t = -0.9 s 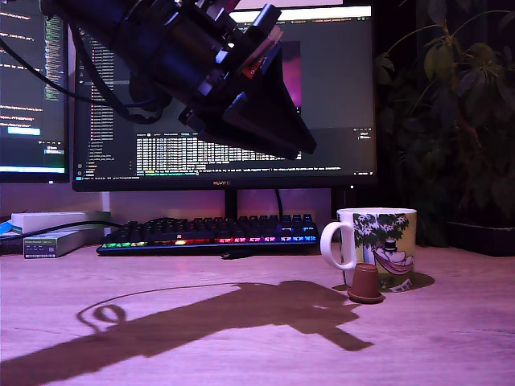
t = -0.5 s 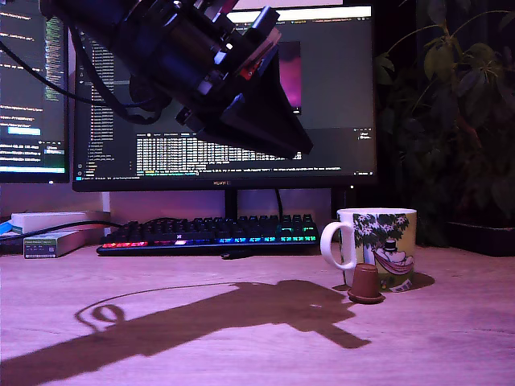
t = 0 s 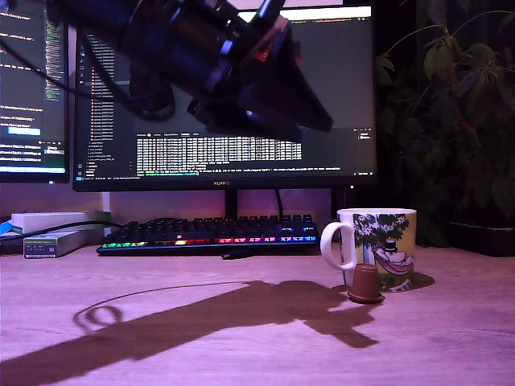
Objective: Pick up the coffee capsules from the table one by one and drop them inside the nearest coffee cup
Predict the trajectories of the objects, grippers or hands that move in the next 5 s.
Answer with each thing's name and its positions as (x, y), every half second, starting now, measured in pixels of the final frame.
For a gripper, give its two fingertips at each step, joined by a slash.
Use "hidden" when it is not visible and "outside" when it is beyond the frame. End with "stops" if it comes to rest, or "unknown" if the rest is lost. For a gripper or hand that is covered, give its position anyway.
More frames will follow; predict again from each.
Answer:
brown coffee capsule: (366, 284) (366, 284) (366, 284) (366, 284) (366, 284) (366, 284) (366, 284) (366, 284) hidden (373, 286) (383, 231)
gripper: (306, 137)/(332, 124) (277, 171)/(311, 164) (260, 220)/(294, 217) (273, 260)/(311, 264) (295, 267)/(336, 272) (326, 265)/(369, 269) (349, 260)/(392, 263) (360, 277)/(404, 282) (366, 289)/(406, 295) (378, 287)/(394, 289) (397, 270)/(413, 271)

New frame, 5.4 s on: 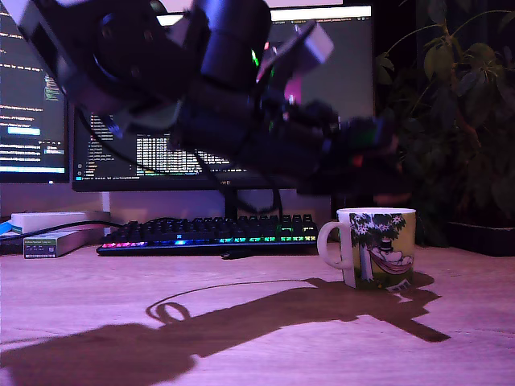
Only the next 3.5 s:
brown coffee capsule: (391, 186) (373, 164) (371, 145) (371, 167) hidden hidden hidden hidden
gripper: (397, 185)/(412, 183) (371, 161)/(384, 158) (372, 151)/(386, 147) (377, 175)/(390, 172) (371, 181)/(391, 176) (363, 183)/(399, 176) (369, 183)/(372, 182) (336, 106)/(336, 106)

